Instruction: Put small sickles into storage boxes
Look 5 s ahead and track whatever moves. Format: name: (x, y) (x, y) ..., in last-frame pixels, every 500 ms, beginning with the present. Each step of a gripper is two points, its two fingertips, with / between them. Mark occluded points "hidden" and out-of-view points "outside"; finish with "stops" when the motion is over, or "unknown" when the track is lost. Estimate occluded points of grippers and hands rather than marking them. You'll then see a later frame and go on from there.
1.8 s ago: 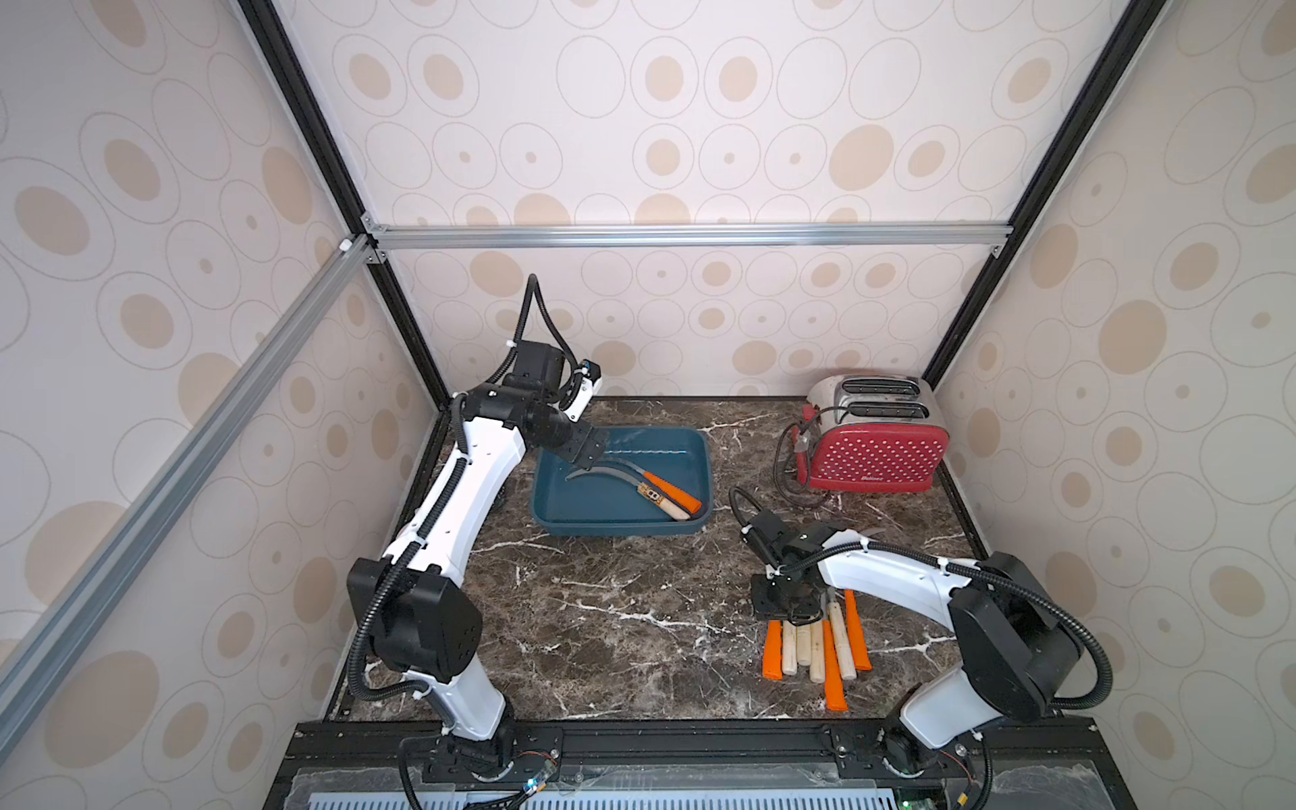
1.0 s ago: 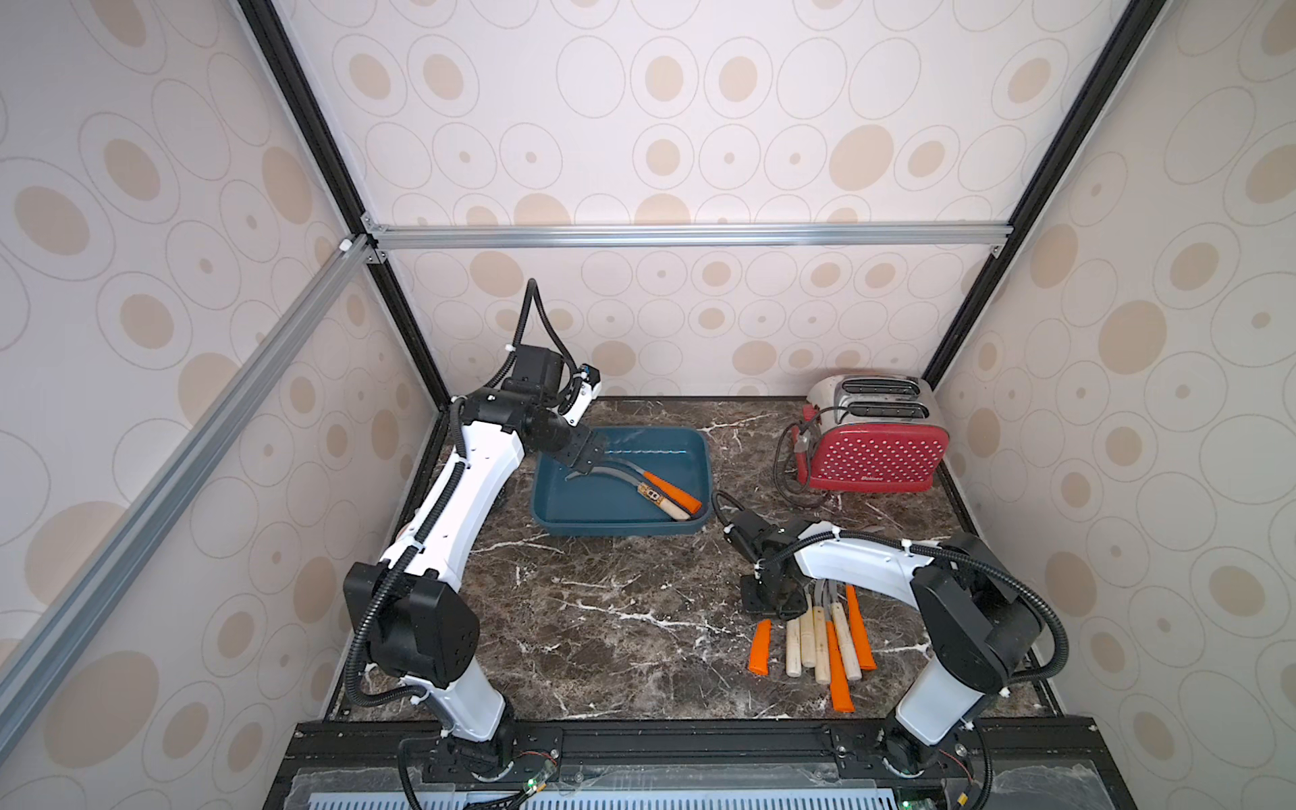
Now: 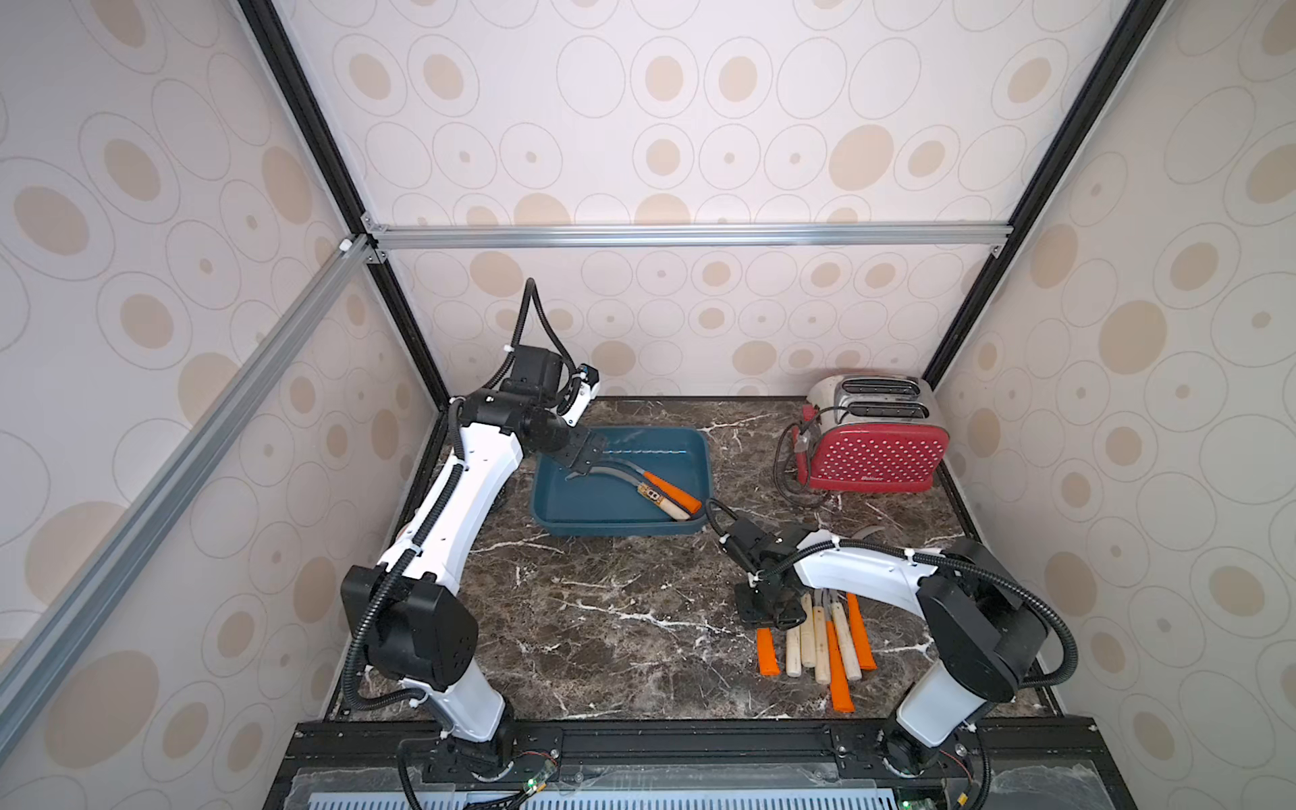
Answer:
orange-handled sickle: (763, 614) (765, 614) (766, 610) (767, 603) (767, 595) (769, 585) (774, 573) (781, 559) (788, 544) stops
robot's left gripper: (552, 428)/(598, 454) (553, 428)/(598, 455) (550, 424)/(597, 451) (552, 425)/(598, 453) (552, 424)/(598, 451) (552, 423)/(598, 450) (551, 423)/(598, 450) (551, 418)/(598, 446) (548, 404)/(597, 430) stops
robot's right gripper: (746, 625)/(766, 624) (755, 638)/(776, 638) (755, 638)/(770, 638) (756, 638)/(769, 638) (762, 620)/(775, 619) (758, 615)/(771, 614) (761, 603)/(774, 601) (775, 587)/(788, 584) (788, 586)/(799, 582) (789, 573)/(800, 568) (786, 585)/(797, 580)

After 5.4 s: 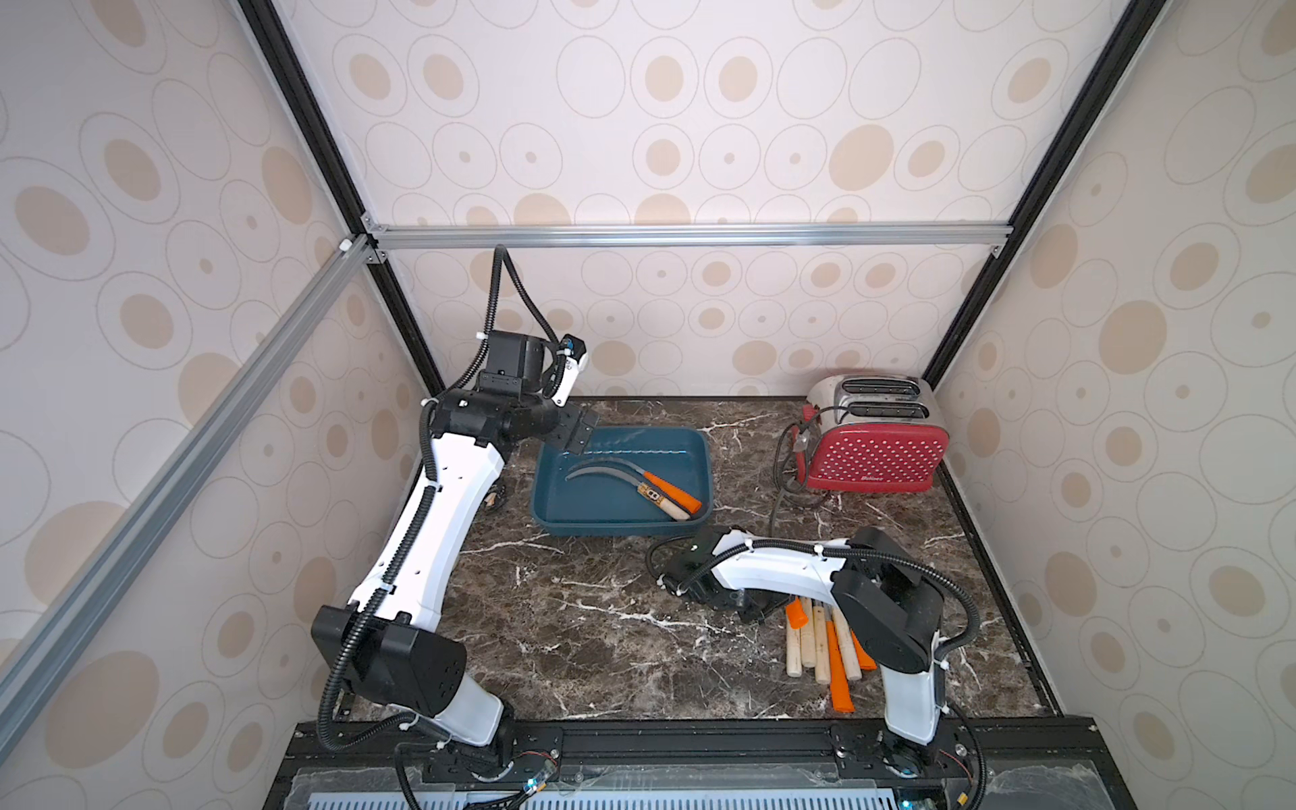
orange-handled sickle: (782, 553) (786, 564) (795, 563) (806, 561) (792, 545) (757, 535) (722, 523) (691, 509) (661, 500) (638, 497) (623, 492)
robot's left gripper: (542, 399)/(593, 425) (543, 399)/(594, 426) (544, 399)/(595, 425) (546, 397)/(597, 424) (535, 391)/(588, 414) (521, 381)/(577, 401) (515, 379)/(572, 398) (504, 374)/(562, 392) stops
robot's right gripper: (784, 595)/(794, 589) (788, 608)/(798, 603) (802, 612)/(813, 606) (805, 603)/(816, 598) (789, 586)/(800, 582) (764, 567)/(775, 562) (734, 546)/(744, 541) (701, 532)/(710, 524) (675, 521)/(682, 512) (654, 512)/(660, 503) (634, 501)/(640, 492)

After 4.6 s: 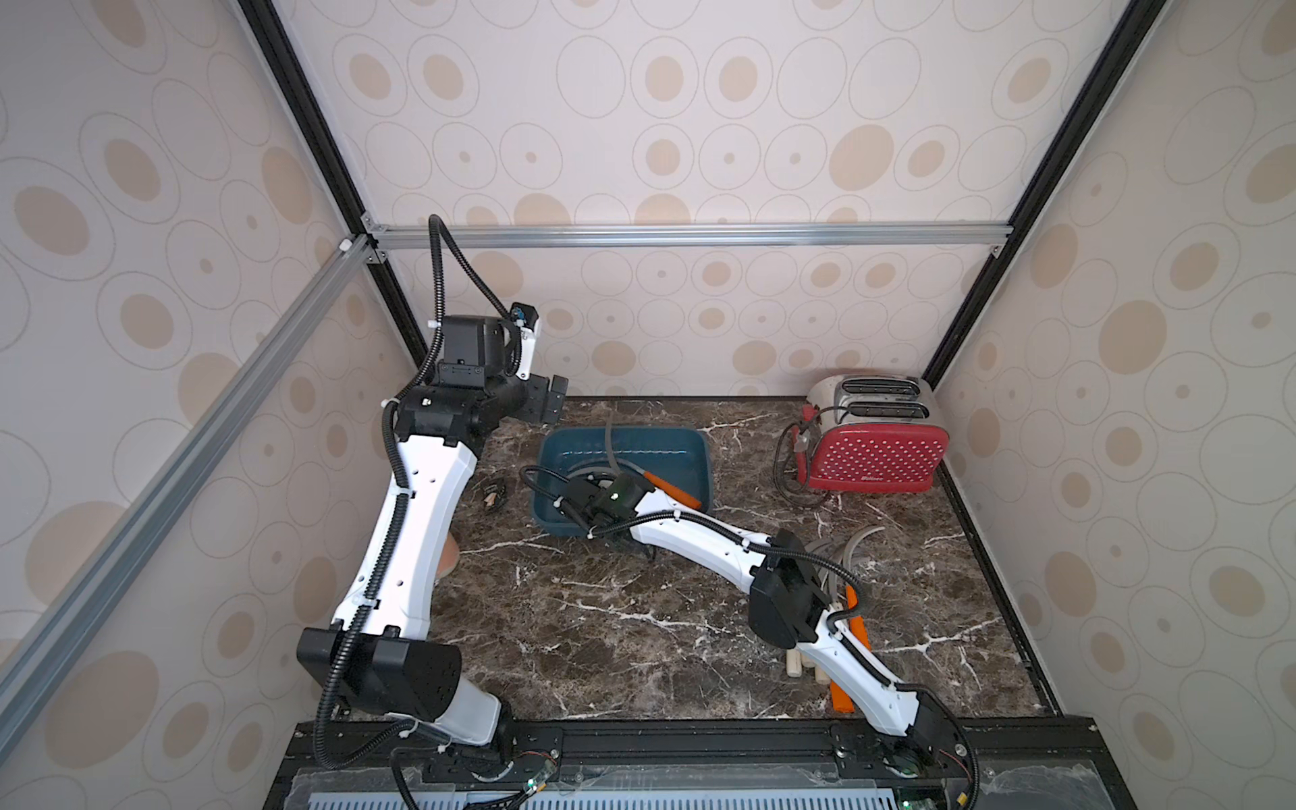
robot's left gripper: (501, 372)/(559, 389) (501, 373)/(560, 389) (501, 373)/(559, 389) (500, 372)/(559, 388) (500, 369)/(559, 386) (500, 372)/(559, 388) (501, 371)/(560, 388) (511, 379)/(568, 398) (608, 413)/(652, 448) (638, 430)/(678, 467) (594, 406)/(641, 435)
robot's right gripper: (650, 510)/(656, 501) (631, 499)/(637, 489) (629, 503)/(635, 494) (631, 501)/(637, 492) (638, 499)/(644, 490) (637, 502)/(647, 486) (636, 503)/(647, 487) (694, 446)/(714, 439) (790, 513)/(808, 516) (794, 559)/(810, 564) (770, 615)/(790, 617)

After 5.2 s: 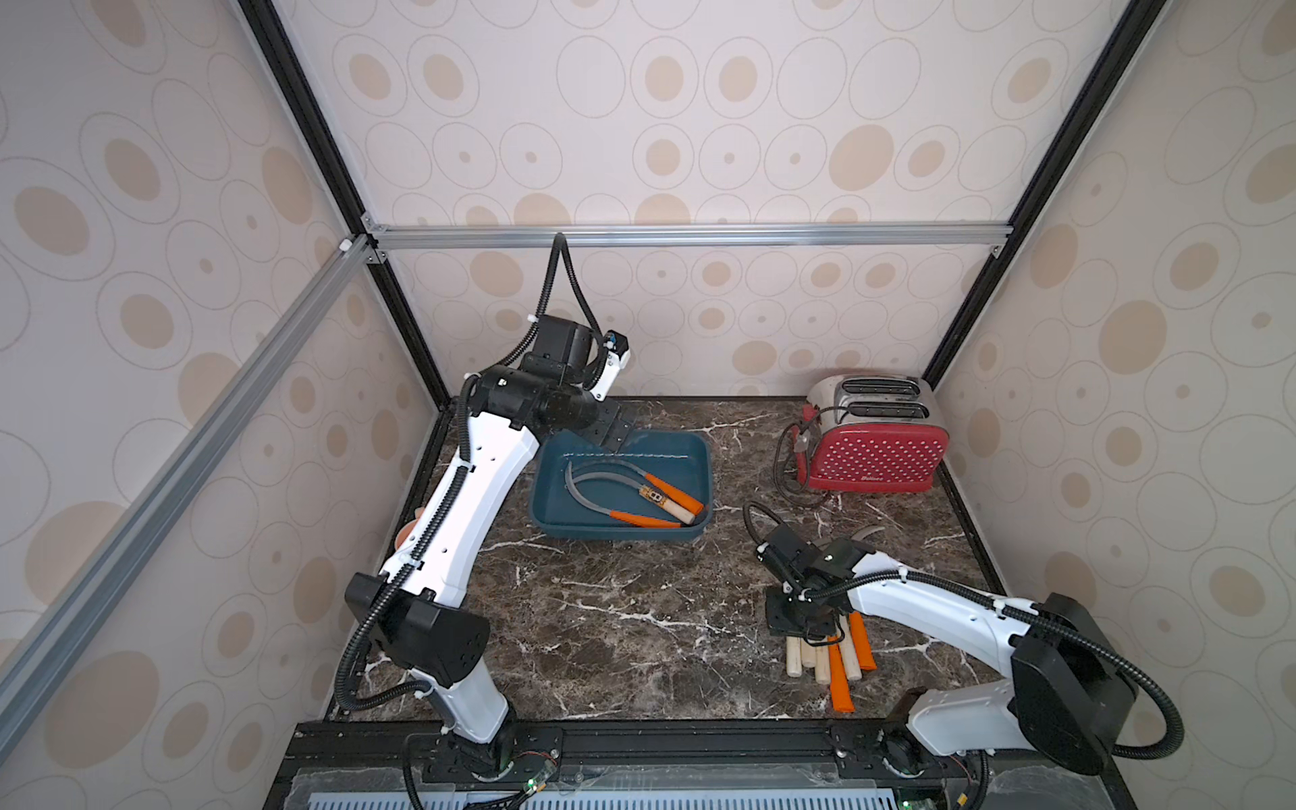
wooden-handled sickle: (796, 612) (794, 612) (792, 612) (789, 608) (784, 599) (777, 578) (747, 528) (695, 472) (684, 446) (656, 439) (618, 482)
robot's left gripper: (580, 400)/(630, 427) (571, 404)/(621, 428) (569, 406)/(618, 428) (569, 408)/(618, 431) (569, 405)/(617, 430) (567, 406)/(615, 431) (531, 406)/(584, 420) (505, 394)/(562, 405) (486, 391)/(544, 397) stops
robot's right gripper: (772, 626)/(792, 630) (776, 634)/(797, 638) (775, 632)/(796, 635) (776, 630)/(789, 632) (776, 627)/(788, 629) (767, 611)/(778, 611) (736, 553)/(747, 551) (694, 507)/(704, 503) (682, 481)/(691, 477) (659, 471)/(668, 466) (636, 501)/(641, 493)

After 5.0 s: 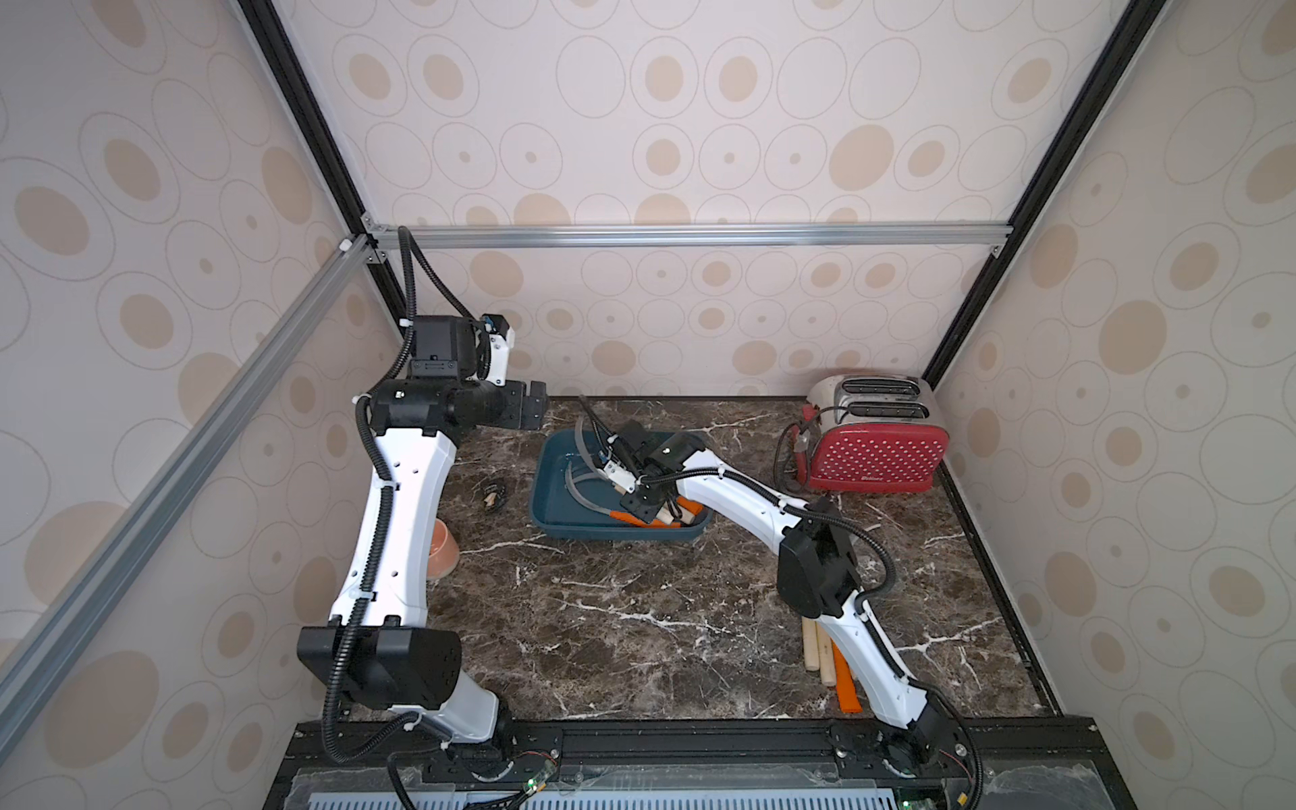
robot's left gripper: (487, 396)/(544, 402) (487, 397)/(545, 404) (487, 397)/(545, 404) (487, 397)/(545, 404) (487, 398)/(545, 405) (488, 398)/(545, 405) (489, 397)/(546, 404) (495, 394)/(551, 401) (500, 396)/(554, 404) (530, 414)/(581, 431) (541, 423)/(589, 441)
robot's right gripper: (636, 501)/(641, 493) (641, 494)/(645, 485) (643, 502)/(646, 492) (645, 500)/(648, 490) (647, 499)/(650, 489) (647, 501)/(650, 492) (648, 504)/(652, 486) (646, 487)/(654, 468) (717, 482)/(736, 472) (760, 574)/(780, 573) (783, 592)/(802, 595)

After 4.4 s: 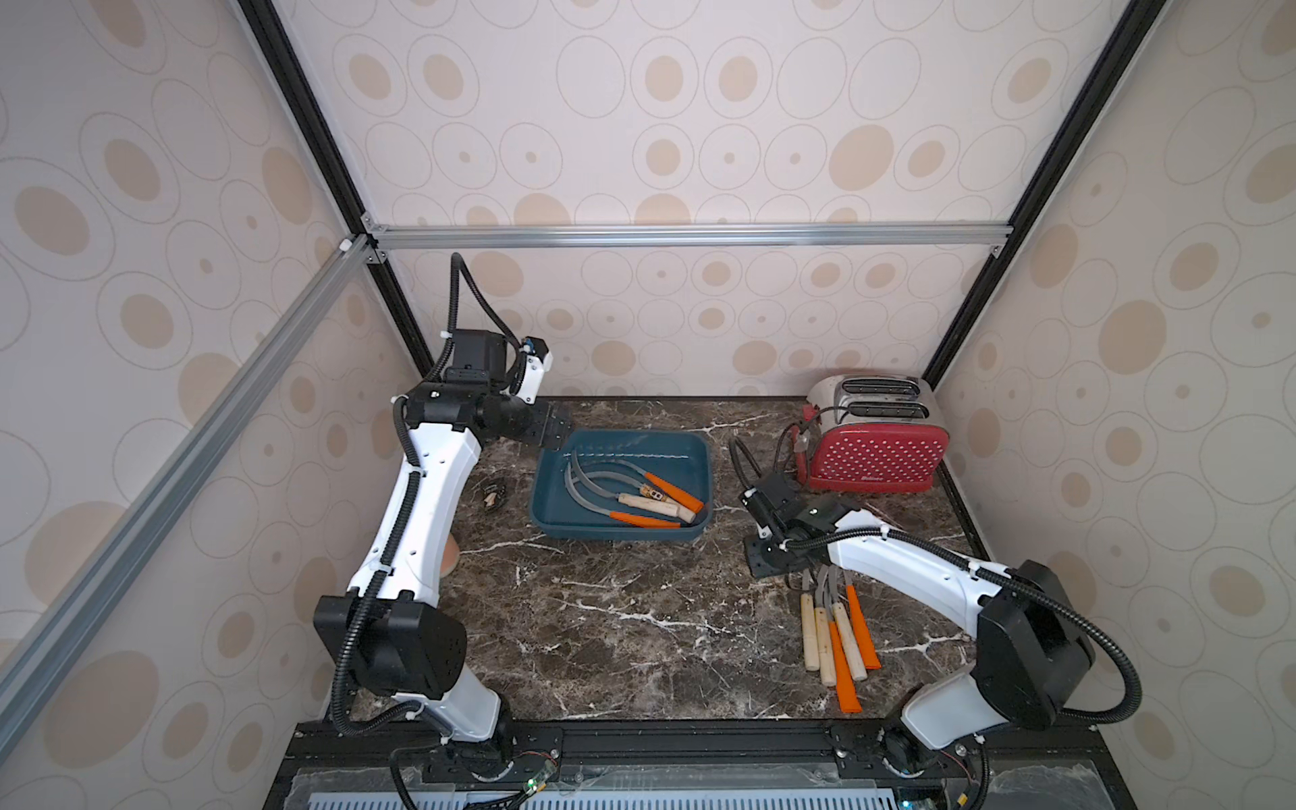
robot's left gripper: (521, 412)/(572, 427) (540, 421)/(588, 438) (549, 424)/(596, 441) stops
robot's right gripper: (751, 560)/(771, 557) (778, 587)/(798, 589) (796, 603)/(816, 608) (796, 613)/(816, 618) (794, 614)/(814, 619) (793, 619)/(813, 624) (794, 620)/(811, 623) (796, 618)/(807, 621) (795, 617)/(806, 619) (788, 612)/(799, 614) (786, 608)/(797, 609)

